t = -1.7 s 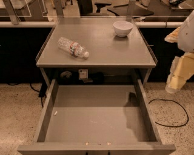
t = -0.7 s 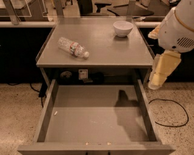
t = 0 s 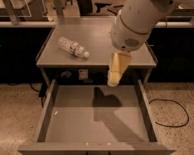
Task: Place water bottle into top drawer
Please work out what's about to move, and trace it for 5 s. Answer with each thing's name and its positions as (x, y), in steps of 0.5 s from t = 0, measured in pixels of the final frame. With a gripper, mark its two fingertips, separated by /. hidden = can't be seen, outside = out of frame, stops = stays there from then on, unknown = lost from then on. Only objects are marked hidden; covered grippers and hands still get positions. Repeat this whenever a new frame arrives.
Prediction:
robot gripper: (112, 85)/(109, 32) (91, 83)/(89, 31) (84, 82)/(82, 31) (81, 80)/(79, 31) (76, 73)/(73, 29) (76, 66)/(72, 28) (78, 62)/(74, 27) (77, 63)/(73, 31) (76, 63)/(72, 32) stops

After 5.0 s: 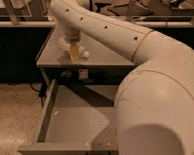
robot gripper: (75, 62)/(72, 33) (74, 58)/(72, 36) (74, 55)/(72, 38) (73, 52)/(73, 40) (73, 51)/(73, 41) (73, 52)/(73, 41) (73, 54)/(73, 39) (74, 56)/(72, 38) (75, 57)/(72, 36) (75, 59)/(72, 34) (74, 56)/(72, 36)

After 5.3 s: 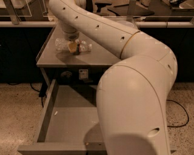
clear plastic water bottle: (73, 46) (72, 45) (72, 44) (72, 43) (74, 37) (82, 31) (93, 28) (101, 27) (107, 26) (110, 26) (122, 24)
robot gripper: (73, 53)/(72, 39) (73, 51)/(72, 40) (73, 49)/(72, 40) (73, 48)/(72, 39) (75, 42)/(73, 33) (84, 36)/(80, 26) (96, 33)/(89, 22) (104, 32)/(97, 21) (111, 31)/(103, 20) (114, 31)/(106, 19) (127, 30)/(117, 16)

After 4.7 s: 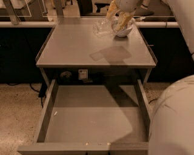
clear plastic water bottle: (113, 26) (127, 23) (136, 26) (139, 34) (139, 44) (138, 55) (139, 70) (137, 84) (127, 89) (119, 91) (116, 94)
robot gripper: (117, 31)/(108, 18) (132, 29)/(121, 15) (144, 33)/(130, 17) (150, 40)/(135, 24) (149, 50)/(134, 35) (147, 59)/(133, 46) (147, 74)/(135, 62) (144, 89)/(133, 77) (133, 93)/(123, 82) (125, 95)/(115, 85) (122, 98)/(113, 88)

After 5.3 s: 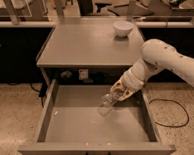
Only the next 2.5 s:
clear plastic water bottle: (114, 97) (111, 109) (109, 117) (107, 119) (107, 119) (114, 123)
robot gripper: (120, 100)/(111, 91) (118, 112)/(109, 102) (116, 120)/(107, 110) (114, 122)/(105, 112) (114, 122)/(105, 112) (121, 127)/(106, 113)

